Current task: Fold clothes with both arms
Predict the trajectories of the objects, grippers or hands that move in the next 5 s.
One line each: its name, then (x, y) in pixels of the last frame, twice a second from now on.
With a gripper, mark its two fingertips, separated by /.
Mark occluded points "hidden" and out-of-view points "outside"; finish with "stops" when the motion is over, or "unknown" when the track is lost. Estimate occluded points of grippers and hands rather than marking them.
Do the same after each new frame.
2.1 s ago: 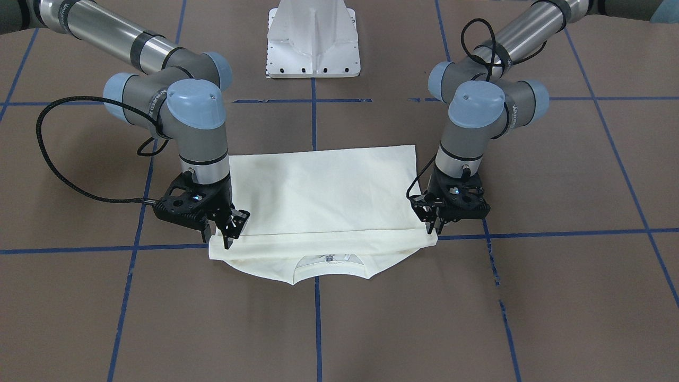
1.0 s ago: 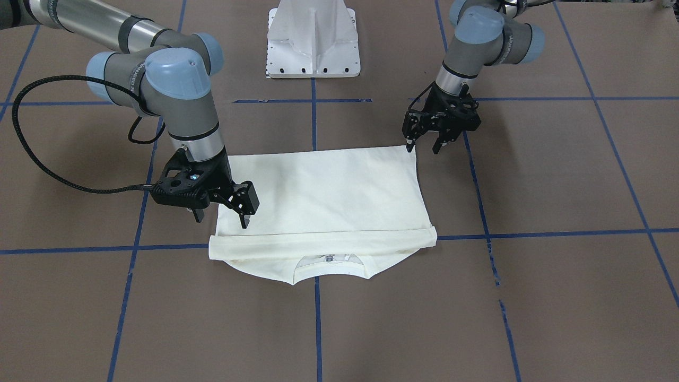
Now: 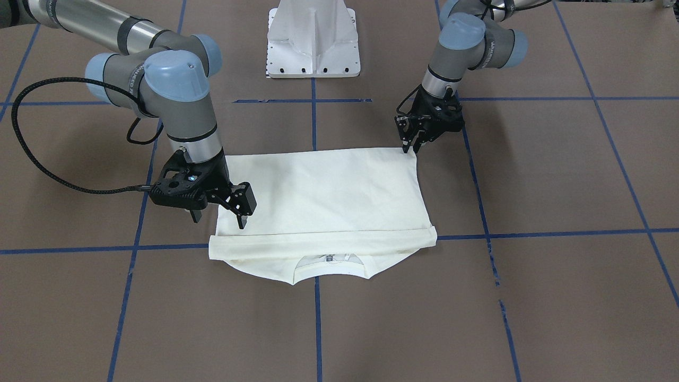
white T-shirt: (323, 211) (336, 216) (349, 220) (362, 225) (387, 258) (390, 262) (390, 262) (390, 262) (390, 262) (390, 262) (375, 256)
robot's left gripper: (416, 152)/(403, 151) (409, 152)/(409, 152) (418, 157)/(417, 157) (474, 211)/(473, 211) (499, 307)/(499, 307) (507, 331)/(494, 330) (521, 309)/(478, 302) (522, 305)/(478, 298) stops
robot's right gripper: (242, 226)/(201, 221) (242, 226)/(201, 221) (242, 226)/(201, 221) (243, 227)/(202, 221) (248, 224)/(207, 219) (265, 221)/(224, 216) (315, 248)/(278, 241) (325, 249)/(303, 244) (322, 245)/(305, 242) (320, 244)/(305, 241) (315, 242)/(310, 241)

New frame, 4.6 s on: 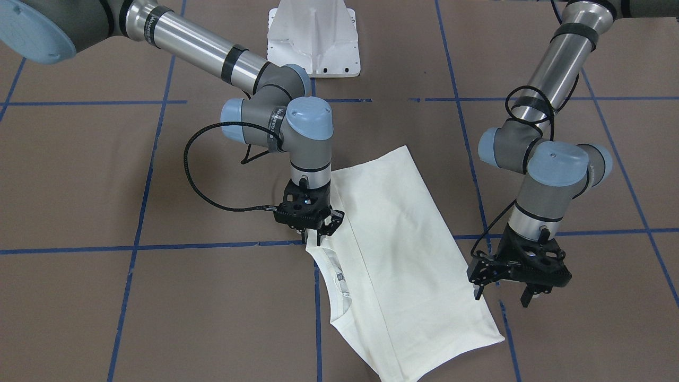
white T-shirt: (390, 262) (373, 256) (356, 249) (339, 243) (327, 236) (321, 233) stops
robot's left gripper: (521, 305)/(478, 297) (521, 303)/(478, 296) (520, 302)/(476, 295) (517, 302)/(474, 294) (510, 297)/(468, 288) (507, 272)/(467, 261) (516, 243)/(477, 231) stops
robot's right gripper: (320, 244)/(305, 241) (315, 241)/(310, 241) (303, 232)/(302, 232) (268, 197)/(267, 197) (254, 182)/(252, 182) (274, 168)/(254, 168) (296, 141)/(260, 145) (298, 133)/(277, 140) (292, 133)/(277, 139) (293, 131)/(278, 136) (289, 132)/(287, 133)

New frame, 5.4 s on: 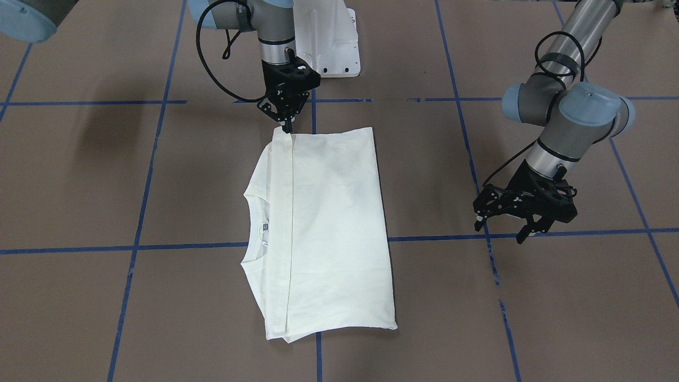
white T-shirt: (321, 233) (317, 228) (313, 224) stops
robot's left gripper: (516, 242)/(477, 230) (516, 242)/(477, 230) (516, 242)/(477, 230) (516, 242)/(477, 230) (515, 242)/(477, 230) (515, 242)/(477, 230) (515, 242)/(477, 230) (515, 242)/(477, 230) (514, 241)/(476, 229) (506, 238)/(468, 226) (447, 193)/(413, 184)
robot's right gripper: (288, 132)/(287, 132) (259, 128)/(258, 128) (249, 125)/(249, 125) (260, 126)/(241, 127) (260, 138)/(225, 144) (263, 138)/(229, 145) (257, 143)/(222, 149) (238, 152)/(203, 158) (233, 161)/(195, 166) (260, 172)/(222, 178) (259, 169)/(225, 173)

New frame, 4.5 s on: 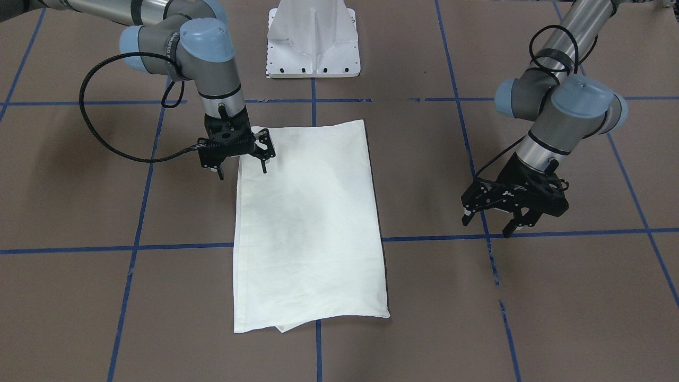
robot's left gripper: (503, 236)/(465, 224) (440, 187)/(406, 178) (387, 140)/(363, 137) (366, 125)/(349, 125) (368, 127)/(351, 128) (367, 129)/(350, 130) (365, 127)/(348, 128) (361, 127)/(347, 128) (359, 128)/(348, 129) (359, 129)/(349, 130) (355, 130)/(354, 130)
robot's right gripper: (263, 172)/(224, 178) (257, 168)/(223, 172) (252, 164)/(224, 162) (252, 164)/(224, 161) (252, 163)/(225, 161) (253, 163)/(226, 161) (254, 162)/(226, 160) (254, 162)/(227, 160) (255, 161)/(227, 159) (255, 161)/(228, 159) (262, 157)/(237, 155)

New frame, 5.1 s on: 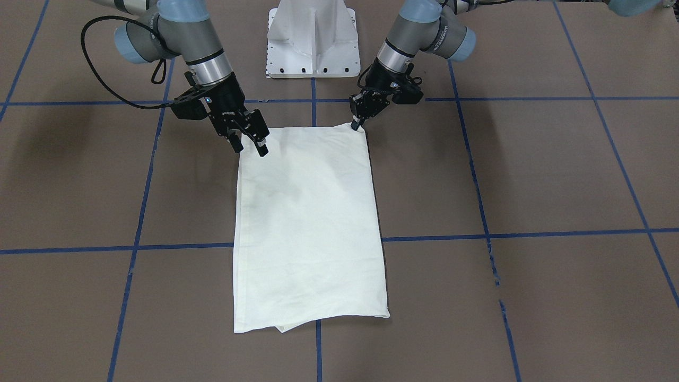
white T-shirt: (309, 226) (309, 226) (309, 226) (309, 226) (309, 226) (309, 226) (309, 226) (309, 217) (309, 196) (309, 184) (309, 172)
robot's left gripper: (355, 130)/(354, 130) (354, 129)/(354, 129) (354, 129)/(354, 129) (354, 129)/(353, 129) (353, 128)/(353, 129) (353, 128)/(353, 128) (353, 128)/(352, 128) (351, 122)/(351, 122) (355, 74)/(354, 74) (363, 43)/(362, 43) (359, 85)/(358, 85)
robot's right gripper: (264, 155)/(241, 152) (268, 134)/(249, 127) (275, 133)/(257, 125) (275, 140)/(257, 132) (277, 142)/(258, 134) (280, 148)/(264, 140) (276, 150)/(272, 148) (275, 143)/(274, 143) (273, 93)/(273, 93) (268, 62)/(267, 61) (274, 100)/(273, 100)

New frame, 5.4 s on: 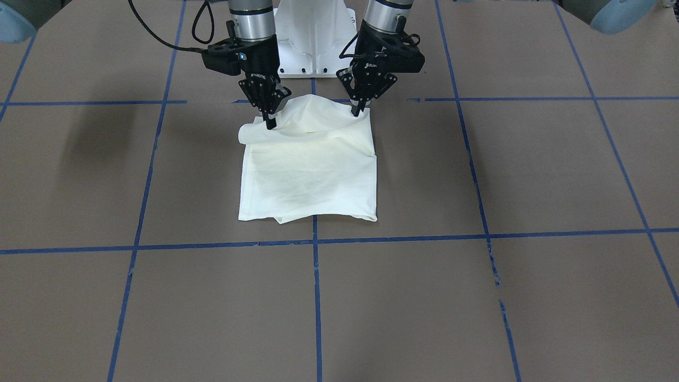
white T-shirt: (309, 162) (309, 170) (309, 173) (309, 175) (309, 177) stops
robot's left gripper: (357, 115)/(356, 115) (362, 146)/(362, 146) (364, 165)/(363, 165) (360, 180)/(359, 180) (364, 192)/(363, 192) (365, 195)/(362, 196) (387, 191)/(358, 190) (404, 188)/(365, 184) stops
robot's right gripper: (271, 129)/(270, 128) (267, 158)/(267, 158) (268, 166)/(267, 166) (278, 182)/(278, 182) (275, 192)/(274, 192) (273, 201)/(266, 198) (296, 191)/(262, 183) (311, 167)/(275, 166) (304, 179)/(267, 179) (273, 221)/(234, 218) (253, 253)/(210, 251)

